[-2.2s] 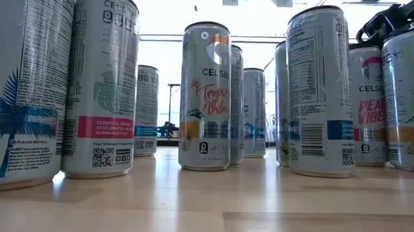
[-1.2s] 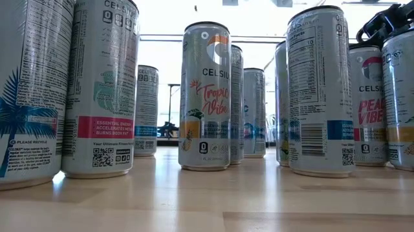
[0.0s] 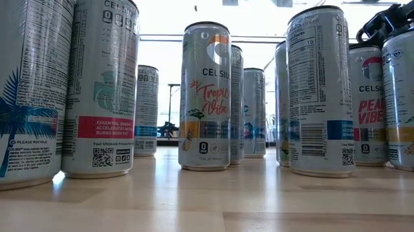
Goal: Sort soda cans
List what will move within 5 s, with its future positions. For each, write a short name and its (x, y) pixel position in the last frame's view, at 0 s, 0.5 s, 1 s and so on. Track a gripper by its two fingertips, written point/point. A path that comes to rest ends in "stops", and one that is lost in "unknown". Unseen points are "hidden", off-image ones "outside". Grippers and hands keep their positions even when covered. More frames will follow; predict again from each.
white Celsius can with blue band: (143, 111) (143, 111) (143, 111) (143, 111) (143, 111) (144, 111) (149, 111) (151, 111) (153, 112) stops
robot's left gripper: outside outside (116, 30)/(108, 13) (107, 51)/(109, 31) (101, 40)/(97, 23) (105, 54)/(99, 43) (113, 68)/(112, 62) (120, 71)/(123, 64) (122, 75)/(130, 68) (125, 78)/(138, 69) (130, 76)/(142, 69)

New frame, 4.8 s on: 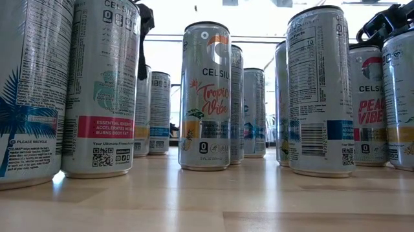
white Celsius can with yellow band: (135, 110) hidden hidden (128, 93) (129, 107) (129, 117) stops
robot's left gripper: (130, 76)/(144, 68) (119, 62)/(127, 56) (124, 40)/(133, 39) (134, 55)/(144, 54) (136, 89)/(146, 88) (138, 96)/(149, 94) (140, 94)/(152, 92) (139, 67)/(150, 64) (160, 32)/(165, 23) (160, 12)/outside outside
robot's right gripper: (333, 55)/(333, 55) (333, 55)/(333, 55) (333, 55)/(333, 55) (333, 55)/(333, 55) (333, 55)/(333, 55) (333, 55)/(333, 55) (333, 55)/(333, 55) (333, 55)/(333, 55) (333, 55)/(333, 55) (333, 55)/(333, 55) (334, 9)/(334, 9)

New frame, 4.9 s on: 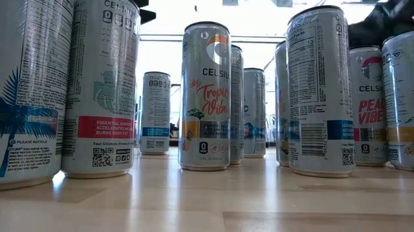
Celsius Tropical Vibe can: (206, 96) (206, 96) (206, 96) (206, 96) (203, 98) (201, 99) (188, 89) (158, 66) (145, 78) (144, 104) (136, 106)
robot's left gripper: (156, 3)/outside outside outside (145, 6)/outside (145, 11)/(143, 3) (145, 11)/(143, 3) (145, 11)/(143, 3) outside (106, 25)/(101, 15) stops
robot's right gripper: (328, 28)/(328, 28) outside outside outside (204, 23)/(177, 39) (210, 41)/(184, 53) (199, 44)/(179, 53) (165, 18)/(157, 27) (148, 37)/(148, 46) (145, 63)/(146, 69) (136, 61)/(139, 69)

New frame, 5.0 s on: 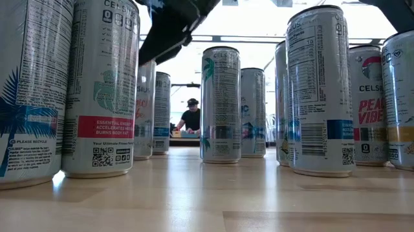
Celsius Tropical Vibe can: (136, 106) (136, 106) (136, 106) (136, 106) (137, 106) (137, 91) (135, 19) hidden (127, 87) (128, 106) (128, 117)
robot's left gripper: (104, 27)/(99, 15) (109, 24)/(109, 14) (114, 36)/(104, 28) (133, 46)/(121, 35) (141, 59)/(130, 52) (147, 67)/(139, 61) outside (116, 10)/(124, 3) (132, 55)/(142, 54) (145, 84)/(154, 85) (146, 95)/(156, 98)
robot's right gripper: (136, 61)/(139, 69) (154, 23)/(157, 35) outside/(249, 12) outside outside outside outside outside outside outside outside

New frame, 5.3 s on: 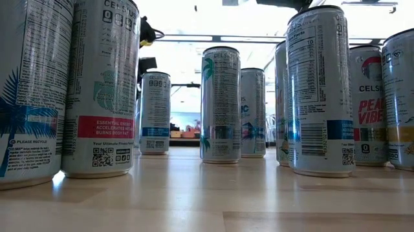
robot's left gripper: (143, 96)/(155, 99) (143, 84)/(155, 85) (133, 69)/(143, 68) (116, 95)/(124, 97) (122, 105)/(130, 105) (129, 115)/(135, 115) (129, 111)/(135, 111) (121, 106)/(128, 107) (126, 115)/(133, 116) (118, 104)/(126, 105) (134, 67)/(138, 63)
robot's right gripper: outside outside outside outside/(256, 0) outside outside outside/(256, 0) outside/(256, 1) outside/(256, 2) outside/(257, 6) (257, 7)/(257, 24)

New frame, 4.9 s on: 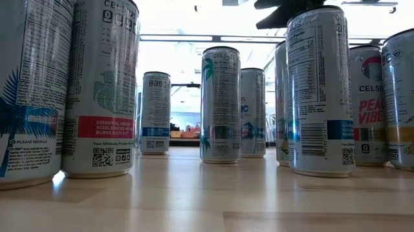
Celsius Tropical Vibe can: (410, 100) (410, 100) (410, 100) (409, 100) (403, 101) (401, 102) (397, 89) (392, 68) hidden hidden (286, 110)
robot's left gripper: (130, 73)/(136, 71) (137, 60)/(140, 57) (138, 65)/(142, 63) stops
robot's right gripper: (254, 7)/(256, 25) outside/(342, 7) outside outside (410, 45)/(395, 58) (398, 69)/(384, 80) outside (377, 53)/(377, 54) (311, 54)/(317, 50) (282, 88)/(289, 88) (272, 112)/(278, 112)

